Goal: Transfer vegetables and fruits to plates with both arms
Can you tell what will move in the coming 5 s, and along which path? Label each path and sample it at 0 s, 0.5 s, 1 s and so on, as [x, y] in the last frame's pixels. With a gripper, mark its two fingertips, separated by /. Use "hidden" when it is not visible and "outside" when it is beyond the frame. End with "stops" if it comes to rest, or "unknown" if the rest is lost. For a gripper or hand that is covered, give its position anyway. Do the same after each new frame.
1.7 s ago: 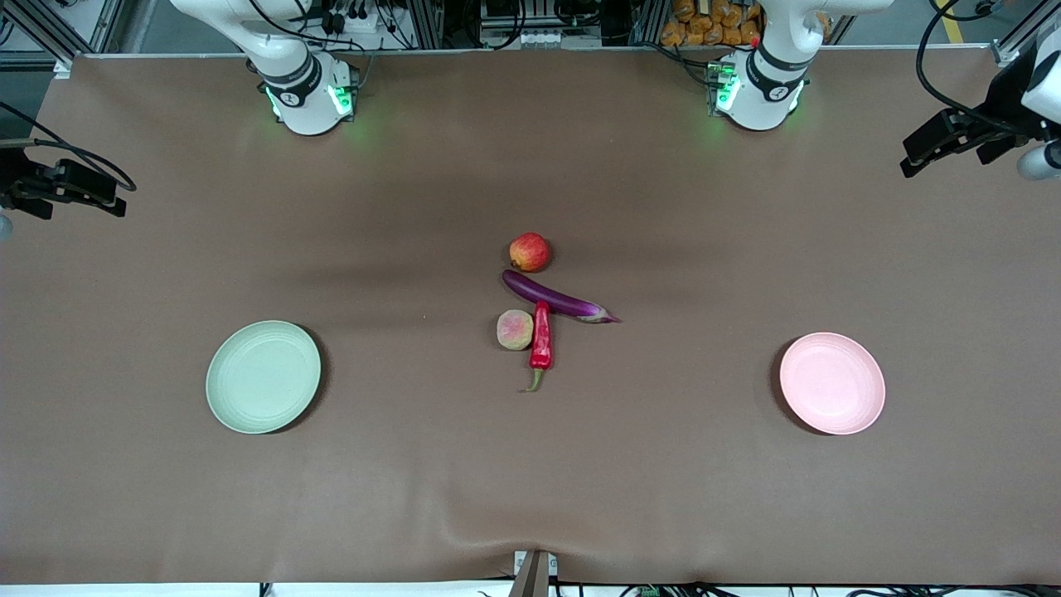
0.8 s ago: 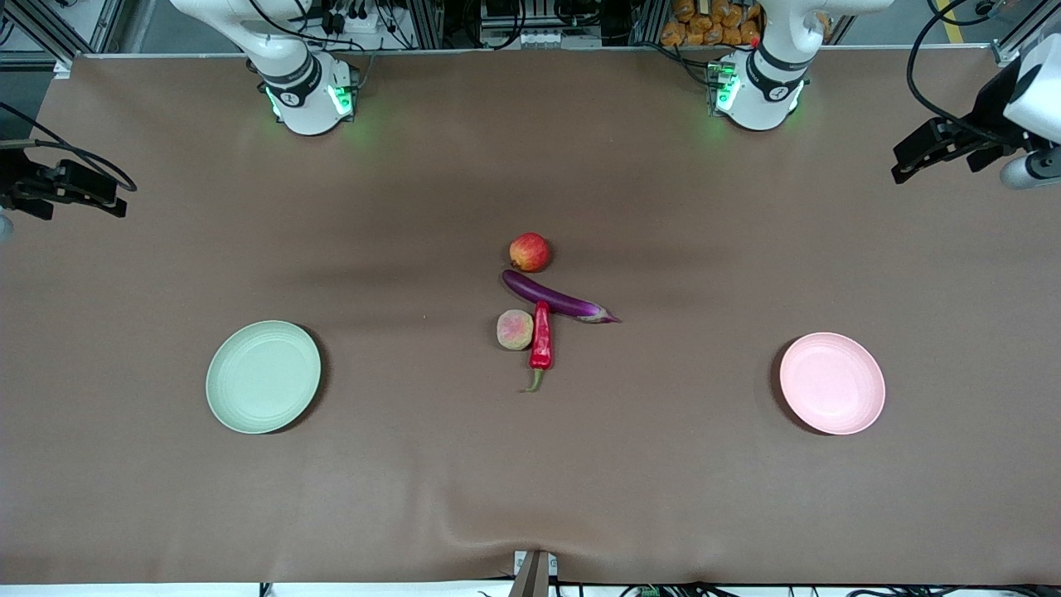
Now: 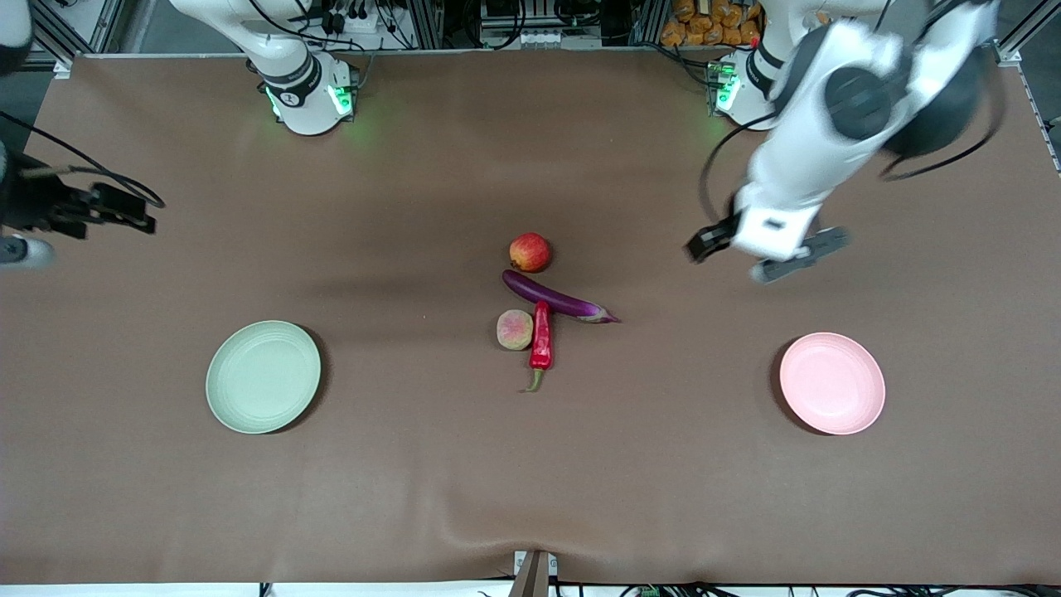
purple eggplant: [559, 298] [559, 298] [559, 298] [560, 299] [569, 306] [618, 313] [741, 322] [806, 350] [822, 373] [823, 379] [820, 381]
pink-green peach: [516, 330] [516, 330] [516, 330] [516, 330] [516, 330] [516, 330] [516, 330] [516, 330] [516, 330] [511, 340] [439, 361]
robot's left gripper: [699, 257]/[746, 234] [602, 299]/[632, 266] [567, 314]/[588, 280] [567, 315]/[579, 293] [573, 319]/[581, 306] [634, 330]/[643, 316] [758, 345]/[770, 333] [822, 374]/[834, 364] [832, 398]/[843, 390] [833, 404]/[849, 393] [807, 423]/[835, 393]
robot's right gripper: [90, 234]/[153, 229] [179, 299]/[233, 291] [244, 322]/[292, 315] [345, 321]/[394, 319] [405, 315]/[452, 315] [434, 311]/[480, 313] [473, 309]/[517, 311] [480, 322]/[522, 327] [491, 323]/[532, 331] [496, 330]/[525, 335] [426, 355]/[457, 364]

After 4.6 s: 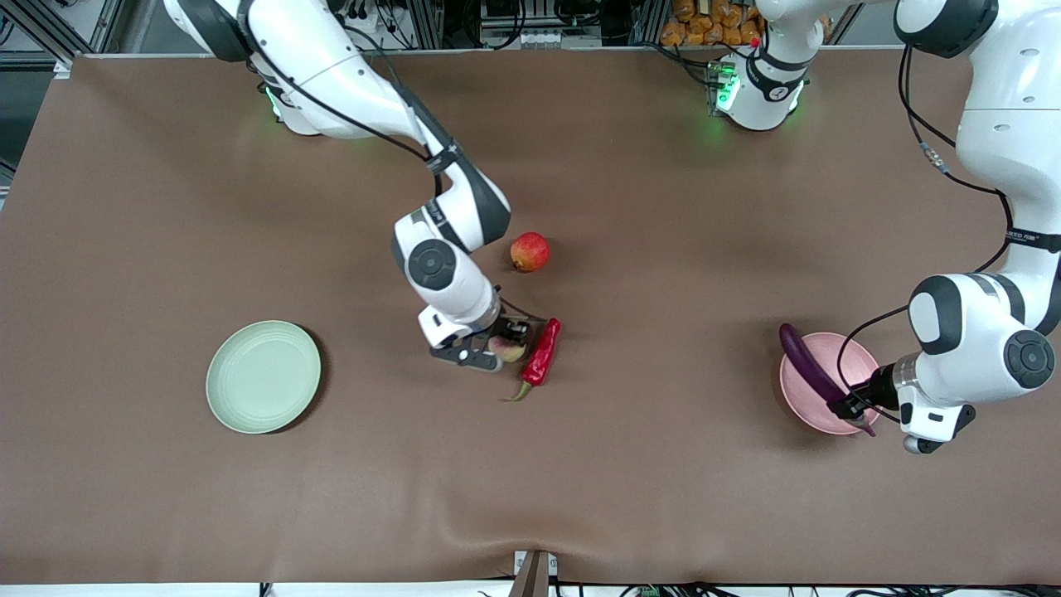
red chili pepper: [540, 357] [540, 357] [540, 357] [540, 357] [540, 357] [540, 357] [601, 394] [742, 418] [834, 405] [860, 393] [855, 383]
pink-green peach: [509, 343] [417, 364] [339, 353] [293, 354] [248, 355] [243, 354] hidden [269, 345] stops
red pomegranate: [529, 252] [529, 252] [529, 252] [529, 252] [529, 252] [529, 252] [529, 252] [529, 252] [529, 252] [528, 253] [507, 273]
robot's left gripper: [832, 408]/[853, 392] [782, 422]/[809, 390] [665, 394]/[702, 369] [560, 376]/[606, 372] [518, 361]/[563, 365] [516, 353]/[551, 358] [562, 392]/[579, 392] [733, 427]/[751, 421] [828, 413]/[842, 404] [854, 403]/[866, 393] [852, 387]/[863, 377]
robot's right gripper: [489, 336]/[519, 342] [394, 359]/[425, 366] [318, 350]/[350, 353] [253, 350]/[285, 346] [211, 354]/[241, 344] [214, 361]/[254, 346] [264, 345]/[305, 336] [393, 300]/[436, 306] [488, 252]/[527, 269] [514, 241]/[551, 258] [514, 248]/[547, 263]

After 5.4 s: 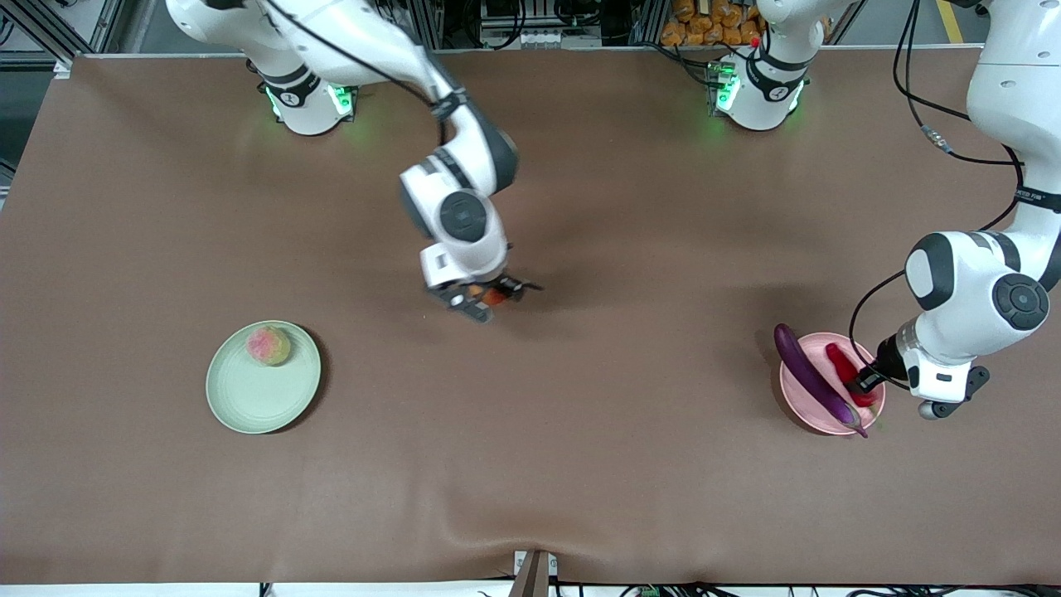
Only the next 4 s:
red pomegranate: [491, 289] [411, 318] [337, 344] [296, 367] stops
robot's left gripper: [849, 387]/[863, 375] [854, 404]/[892, 379] [883, 395]/[929, 369] [889, 355]/[946, 331] [897, 306]/[959, 283] [919, 238]/[990, 220] [916, 193]/[985, 177] [911, 175]/[978, 160] [893, 171]/[961, 158]
robot's right gripper: [476, 276]/[508, 294] [354, 330]/[392, 337] [266, 362]/[303, 354] [268, 367]/[311, 356] [205, 345]/[255, 334] [142, 273]/[198, 265] [88, 225]/[146, 221] [74, 200]/[135, 198] [78, 201]/[143, 199]

